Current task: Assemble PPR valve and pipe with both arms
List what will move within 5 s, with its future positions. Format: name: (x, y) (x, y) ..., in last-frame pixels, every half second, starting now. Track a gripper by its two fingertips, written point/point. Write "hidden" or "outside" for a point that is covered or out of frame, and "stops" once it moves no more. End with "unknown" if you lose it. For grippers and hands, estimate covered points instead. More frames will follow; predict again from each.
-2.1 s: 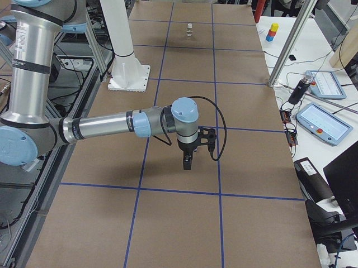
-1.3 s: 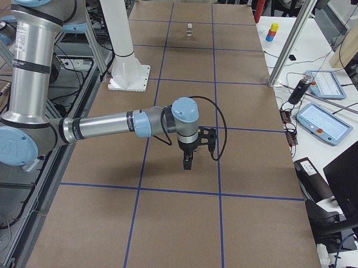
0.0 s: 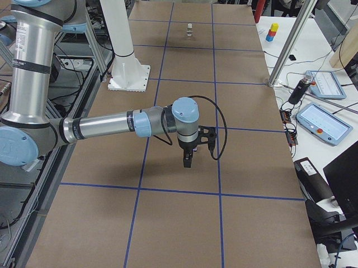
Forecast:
white PPR valve: (190, 30) (190, 30) (190, 30) (190, 30) (190, 30) (190, 30) (190, 30) (190, 31) (194, 41) (198, 52) (201, 64)
robot's left gripper: outside outside/(196, 4) (196, 12)/(194, 16) (194, 22)/(191, 26) (191, 22)/(189, 27) (190, 23)/(188, 28) (190, 25)/(189, 28) (190, 24)/(190, 26) (196, 30)/(196, 33) (199, 55)/(200, 58) (204, 68)/(205, 71)

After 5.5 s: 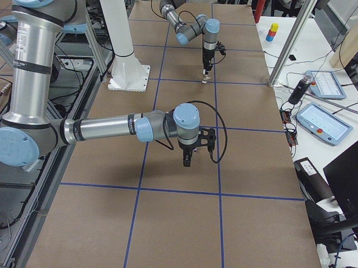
robot's left gripper: (204, 71)/(206, 74) (204, 71)/(205, 74) (203, 70)/(205, 73) (204, 70)/(205, 73) (203, 70)/(205, 73) (203, 70)/(205, 74) (202, 58)/(205, 65) (197, 43)/(198, 49) (191, 36)/(191, 41) stops
robot's right gripper: (189, 144)/(188, 162) (189, 144)/(188, 163) (189, 145)/(188, 163) (189, 145)/(188, 163) (189, 145)/(188, 164) (190, 146)/(188, 164) (191, 142)/(190, 161) (189, 133)/(188, 149) (196, 127)/(193, 141) (196, 132)/(192, 144) (197, 137)/(192, 148)

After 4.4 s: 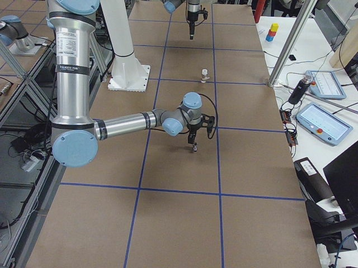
small metal pipe fitting: (195, 147) (195, 147) (195, 147) (198, 142) (202, 134) (207, 126) (207, 102) (207, 77) (207, 67) stops
robot's left gripper: (191, 35)/(191, 39) (190, 35)/(191, 39) (190, 35)/(191, 39) (190, 35)/(191, 39) (191, 34)/(191, 39) (192, 23)/(192, 28) (195, 14)/(194, 18) stops
robot's right gripper: (196, 130)/(193, 143) (196, 137)/(192, 148) (198, 138)/(194, 148) (197, 140)/(194, 149) (198, 140)/(196, 145) (208, 122)/(206, 126) (211, 89)/(209, 93) (209, 70)/(207, 73) (209, 65)/(207, 68) (207, 64)/(205, 67) (206, 64)/(204, 67)

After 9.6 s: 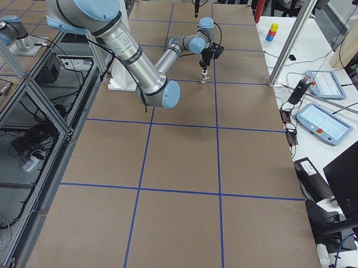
robot's left gripper: (196, 13)/(196, 17) (196, 12)/(196, 17) (196, 12)/(195, 16) (200, 4)/(199, 9) outside/(200, 3) outside/(200, 2) outside outside outside stops
robot's right gripper: (207, 67)/(205, 70) (209, 62)/(203, 71) (209, 62)/(202, 72) (207, 84)/(202, 95) (204, 121)/(202, 136) (196, 144)/(196, 162) (196, 144)/(196, 162) (197, 141)/(197, 159) (199, 138)/(199, 155) (200, 143)/(200, 160) (197, 145)/(198, 162)

